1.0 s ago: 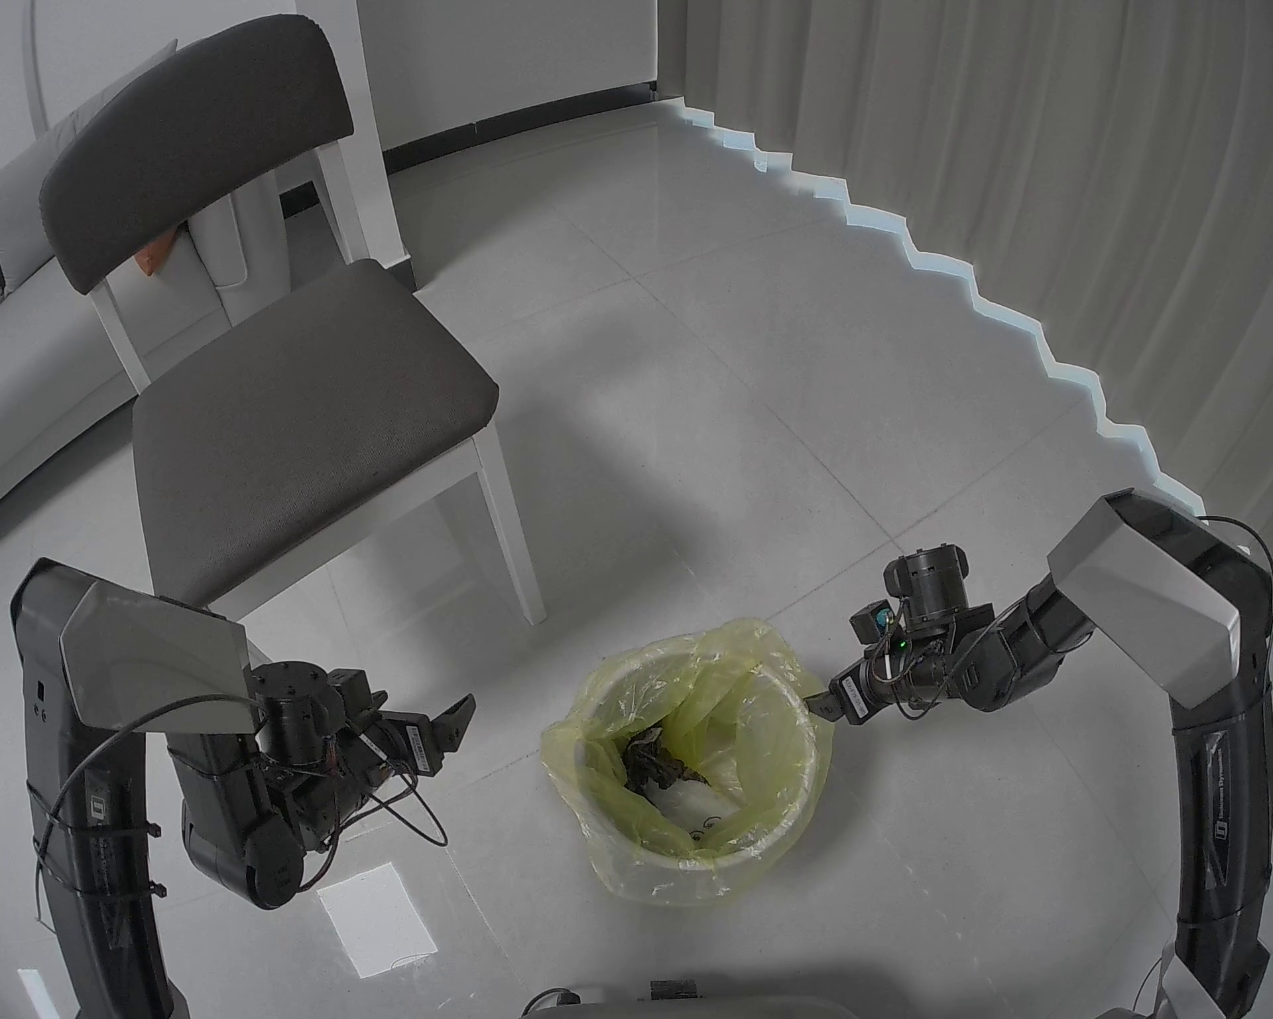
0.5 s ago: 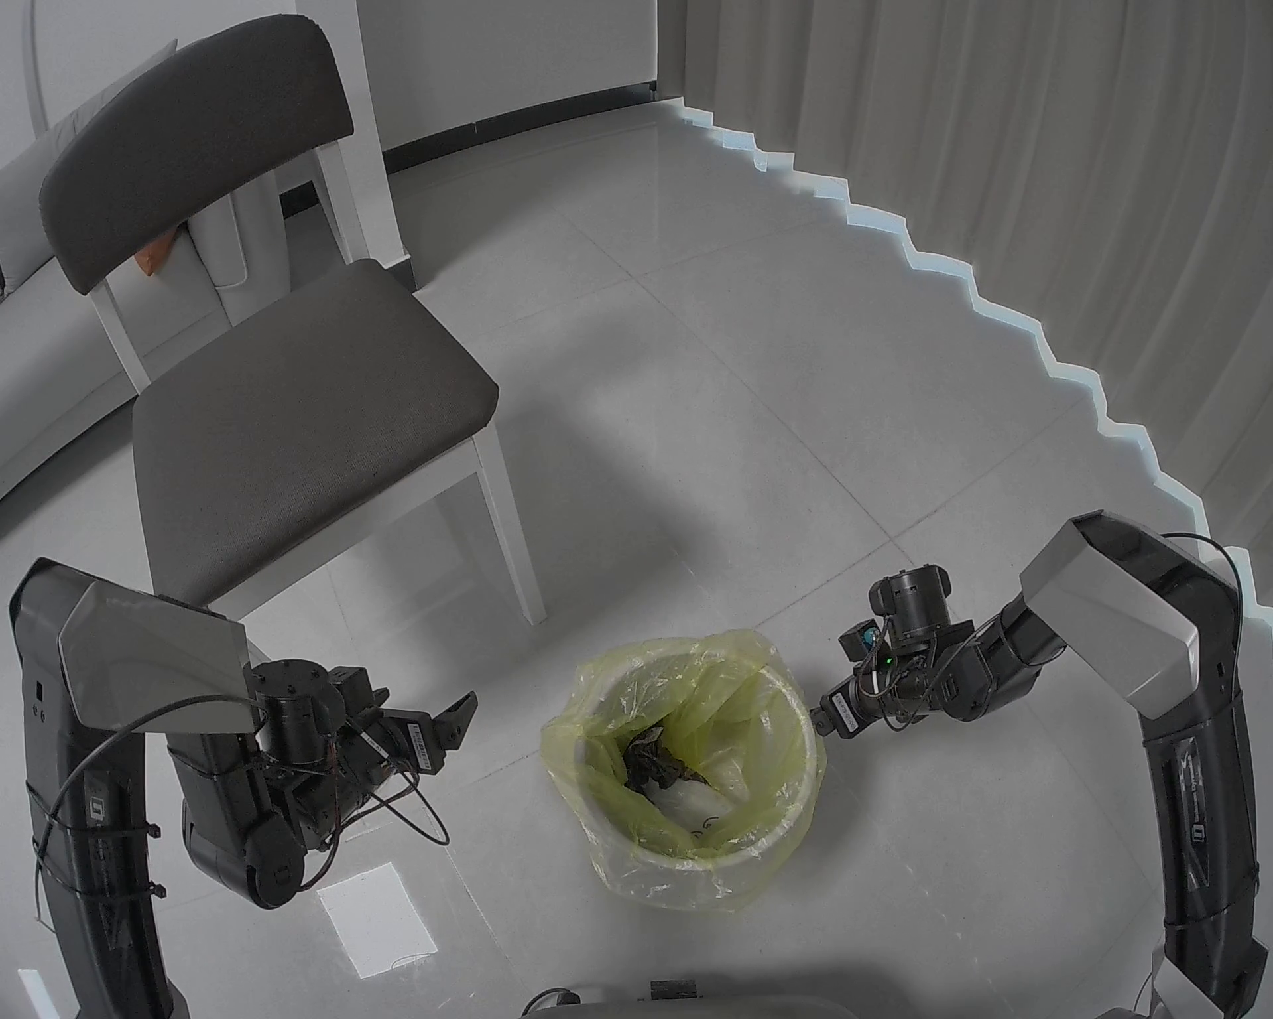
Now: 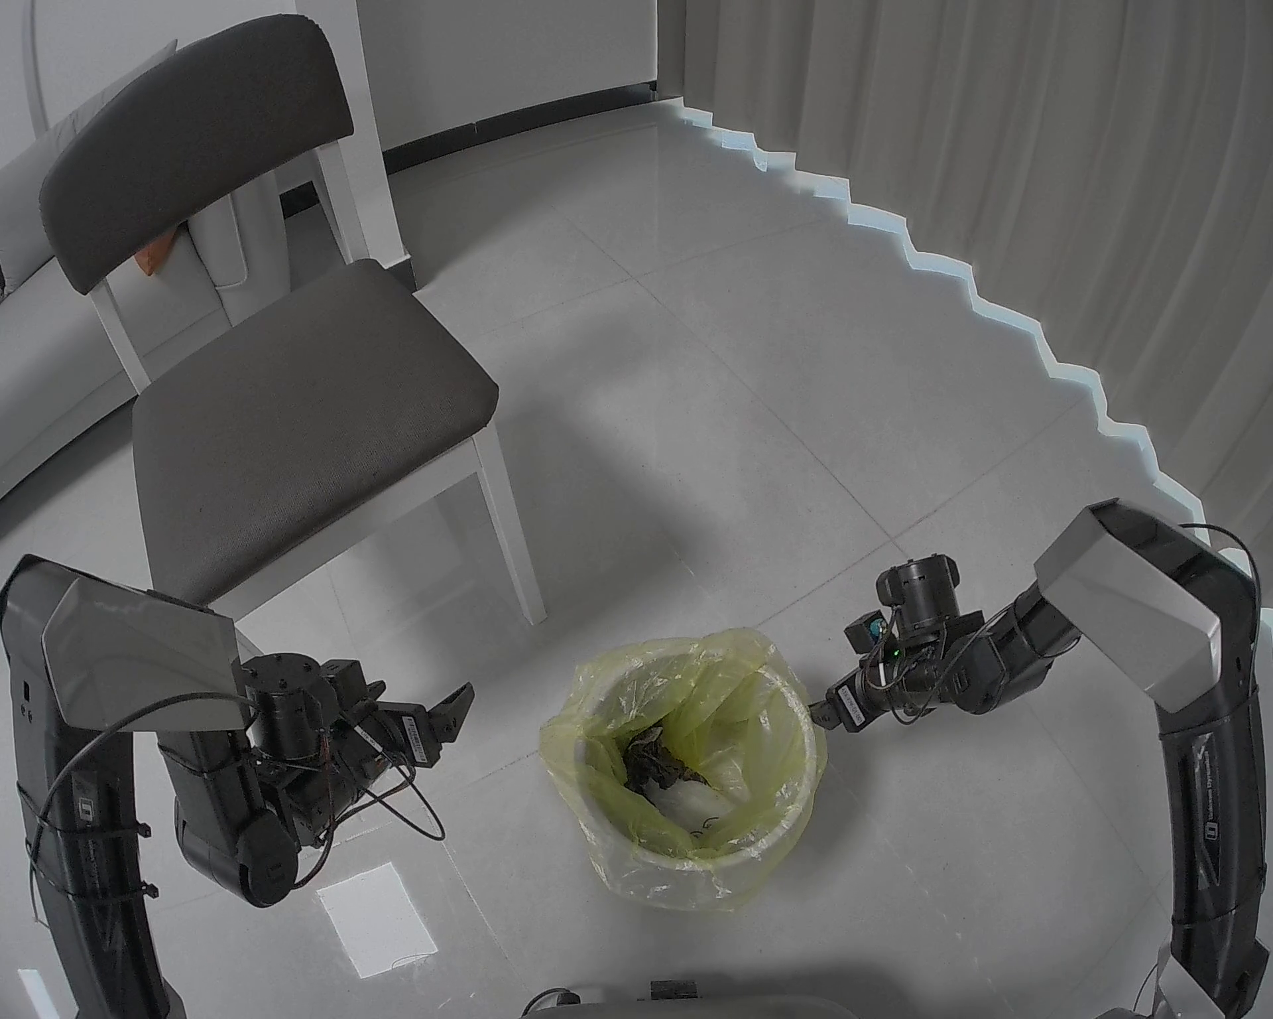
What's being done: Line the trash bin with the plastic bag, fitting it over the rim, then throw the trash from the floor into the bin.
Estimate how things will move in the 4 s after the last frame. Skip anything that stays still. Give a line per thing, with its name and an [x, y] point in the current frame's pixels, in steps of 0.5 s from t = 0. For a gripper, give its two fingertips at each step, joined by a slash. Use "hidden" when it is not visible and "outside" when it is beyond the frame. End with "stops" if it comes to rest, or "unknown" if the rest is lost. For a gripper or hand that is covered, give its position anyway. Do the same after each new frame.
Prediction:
robot's left gripper: [388, 691]/[472, 697] [367, 650]/[453, 652] [275, 597]/[361, 595] [171, 641]/[253, 650] [90, 790]/[159, 837] [73, 854]/[157, 910] [59, 855]/[144, 892] [70, 858]/[162, 906] [70, 858]/[162, 906]
robot's right gripper: [807, 711]/[871, 667] [856, 618]/[930, 570] [993, 488]/[1076, 460] [1206, 495]/[1264, 482] outside [1248, 829]/outside [1210, 846]/outside [1236, 818]/outside [1206, 848]/[1271, 804]

